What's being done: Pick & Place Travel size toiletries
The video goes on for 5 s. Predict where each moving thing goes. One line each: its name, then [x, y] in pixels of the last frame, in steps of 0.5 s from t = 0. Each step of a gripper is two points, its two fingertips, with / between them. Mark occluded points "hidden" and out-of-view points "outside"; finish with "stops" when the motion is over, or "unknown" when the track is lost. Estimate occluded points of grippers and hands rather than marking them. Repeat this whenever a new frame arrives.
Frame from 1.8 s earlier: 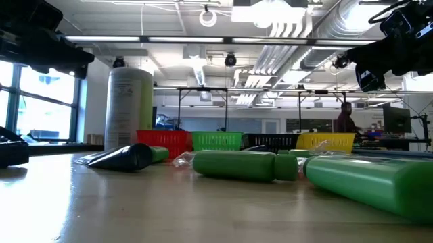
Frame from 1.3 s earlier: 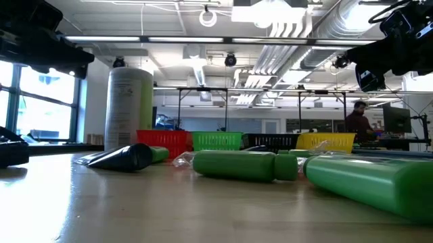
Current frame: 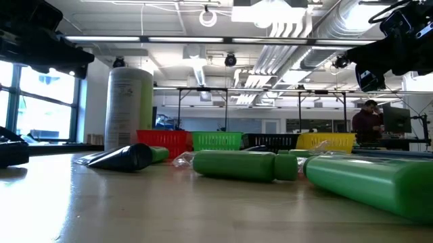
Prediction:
robot's left gripper: [91, 65]/[90, 64] [91, 65]/[90, 64] [91, 64]/[90, 64] [91, 65]/[90, 64] [91, 64]/[90, 64] [91, 64]/[90, 64] [92, 63]/[91, 62] [93, 59]/[92, 59] [93, 59]/[92, 59] [93, 59]/[93, 58] [100, 62]/[99, 62]

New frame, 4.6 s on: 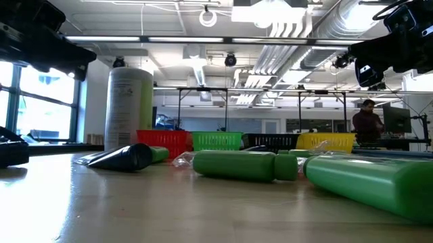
robot's right gripper: [351, 49]/[351, 49] [347, 44]/[347, 44] [340, 49]/[340, 49] [333, 49]/[333, 49] [325, 70]/[325, 70] [354, 117]/[354, 117] [377, 149]/[378, 149] [381, 142]/[381, 142] [370, 132]/[370, 132] [362, 129]/[372, 134] [362, 129]/[373, 135]

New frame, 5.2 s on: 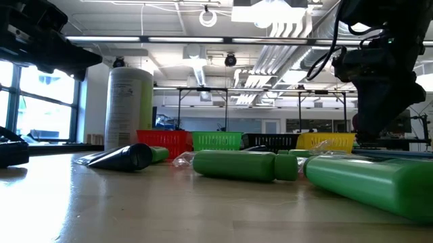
robot's right gripper: [361, 129]/[373, 135] [367, 150]/[379, 151] [375, 163]/[386, 162] [379, 164]/[389, 163] [383, 164]/[393, 164] [375, 163]/[385, 163] [373, 163]/[384, 163] [374, 172]/[384, 170] [377, 172]/[381, 171] [378, 166]/[379, 166] [360, 141]/[361, 142]

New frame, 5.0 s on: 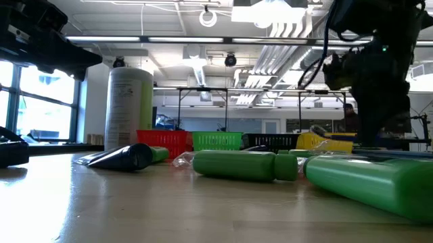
dark blue razor: [353, 138] [325, 104] [298, 86] [279, 75] [275, 88] [271, 100] [268, 113] [268, 121] hidden hidden hidden
robot's right gripper: [360, 141]/[361, 142] [331, 109]/[331, 110] [296, 86]/[297, 87] [280, 82]/[281, 83] [268, 92]/[269, 92] [267, 95]/[268, 96] [272, 120]/[273, 120] [270, 127]/[272, 127] [267, 123]/[275, 124] [261, 87]/[265, 91] [263, 80]/[264, 85]

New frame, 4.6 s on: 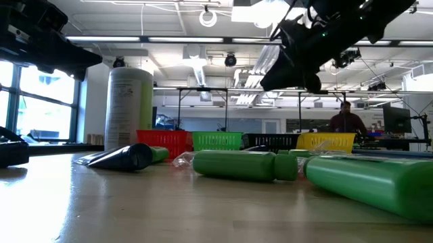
robot's right gripper: [261, 84]/[264, 88] [263, 78]/[264, 84] [273, 75]/[273, 81] [289, 87]/[288, 90] [288, 87]/[287, 90] [286, 83]/[286, 96] [296, 94]/[296, 110] [300, 101]/[301, 114] [301, 101]/[301, 114] [305, 118]/[306, 126] [312, 147]/[312, 150]

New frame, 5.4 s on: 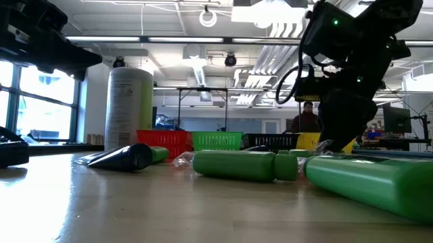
small green bottle: [313, 158] [313, 158] [313, 158] [311, 157] [311, 157] [306, 125] [298, 78] [297, 85] [301, 96] [309, 107] [309, 117]
robot's right gripper: [315, 166]/[316, 165] [314, 167]/[315, 166] [314, 167]/[315, 166] [314, 167]/[315, 167] [315, 167]/[315, 167] [306, 125]/[306, 131] [295, 79]/[298, 88] [291, 87]/[297, 92] [299, 101]/[308, 103] [304, 106]/[313, 108] [306, 131]/[316, 130]

